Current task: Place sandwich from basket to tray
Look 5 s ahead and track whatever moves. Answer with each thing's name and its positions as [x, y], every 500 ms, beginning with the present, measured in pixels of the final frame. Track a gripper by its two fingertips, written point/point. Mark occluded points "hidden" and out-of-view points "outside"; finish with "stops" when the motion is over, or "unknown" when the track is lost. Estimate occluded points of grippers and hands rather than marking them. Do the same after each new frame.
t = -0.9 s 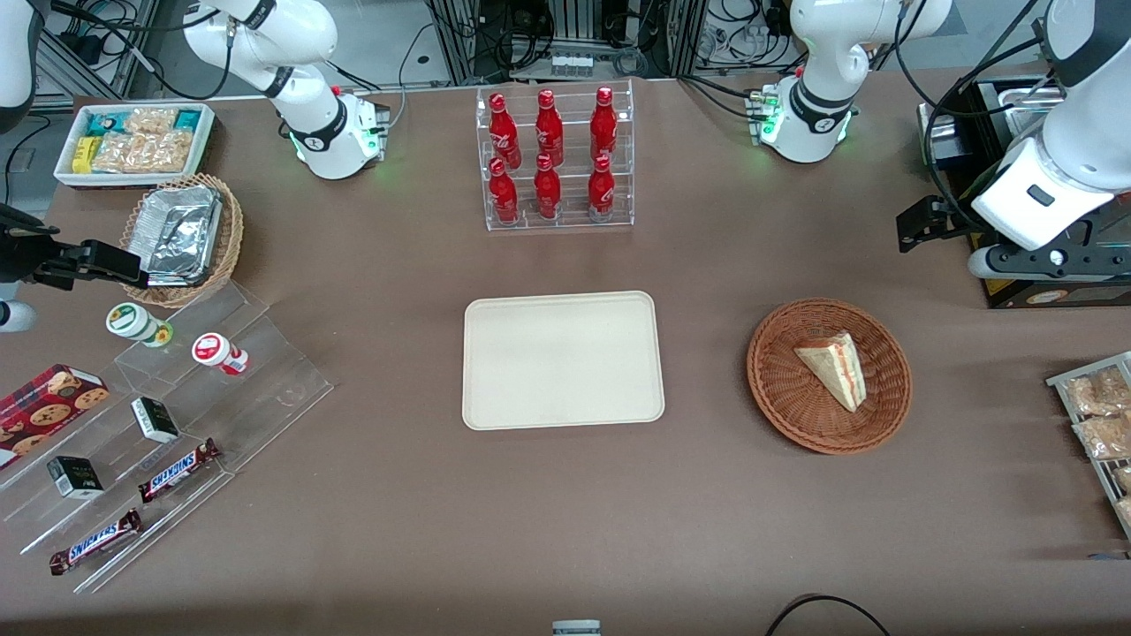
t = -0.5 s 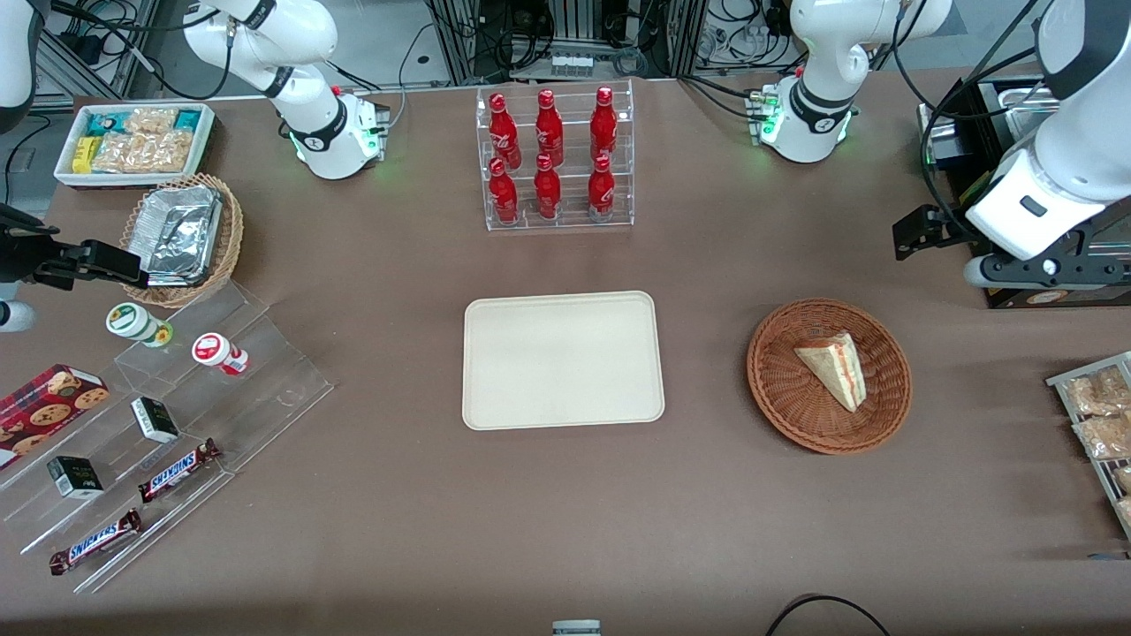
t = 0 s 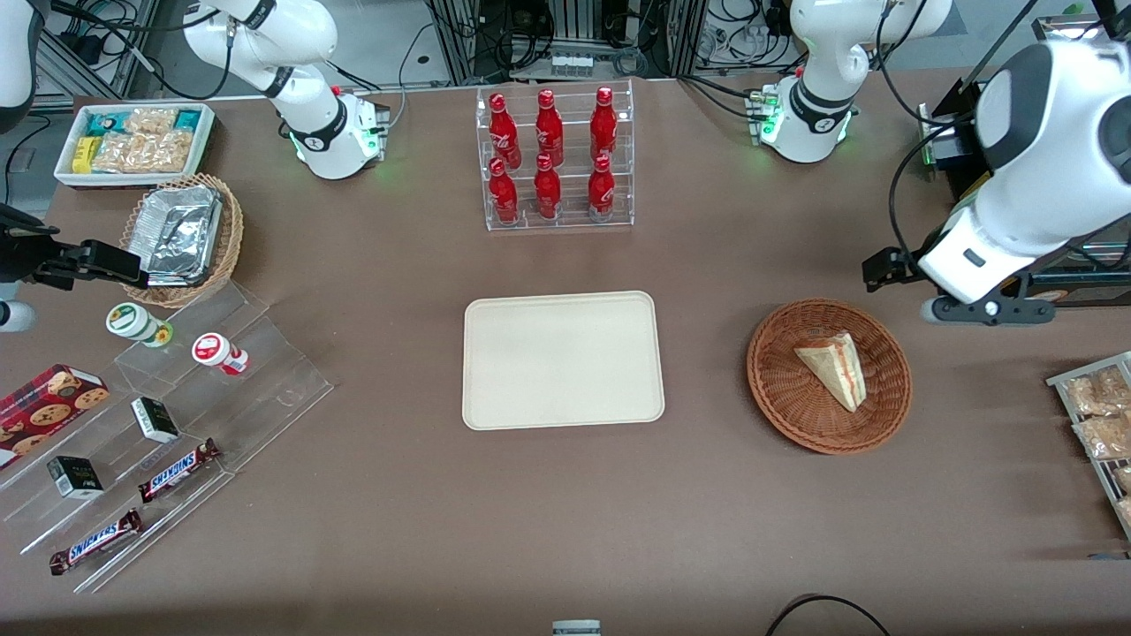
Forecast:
triangular sandwich: [834, 367] [834, 367] [834, 367] [834, 367] [834, 367] [834, 367] [834, 367] [835, 367] [838, 364] [839, 362] [798, 362]
gripper: [872, 286]/[937, 287] [851, 307]/[910, 308] [836, 324]/[891, 324] [832, 342]/[880, 329] [830, 354]/[869, 328] [823, 358]/[860, 330] [821, 364]/[857, 337] [820, 365]/[852, 339] [831, 358]/[842, 349] [838, 349]/[844, 344] [798, 347]/[806, 343]

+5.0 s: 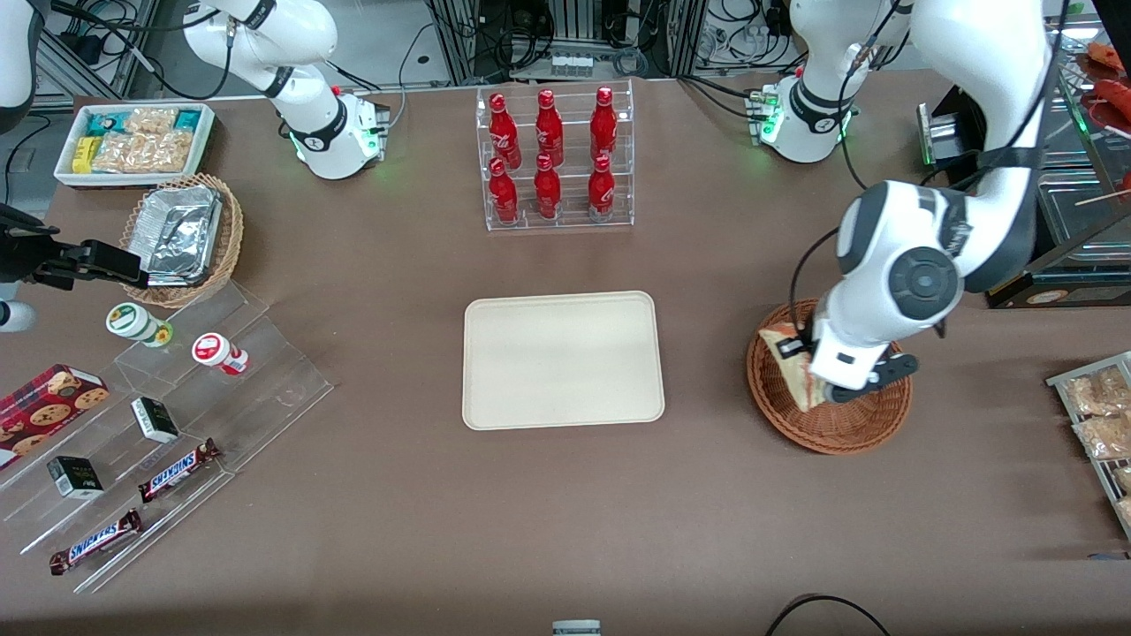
triangular sandwich: [795, 362] [729, 364] [653, 361] [604, 359] [572, 358] [565, 357] stops
gripper: [794, 347]/[802, 343] [729, 340]/[737, 337] [656, 334]/[664, 332] [601, 334]/[608, 332] [569, 339]/[576, 337] [561, 337]/[568, 336] [548, 341]/[577, 334] [533, 339]/[581, 328] [539, 339]/[590, 329] [600, 343]/[656, 335] [696, 341]/[757, 338]

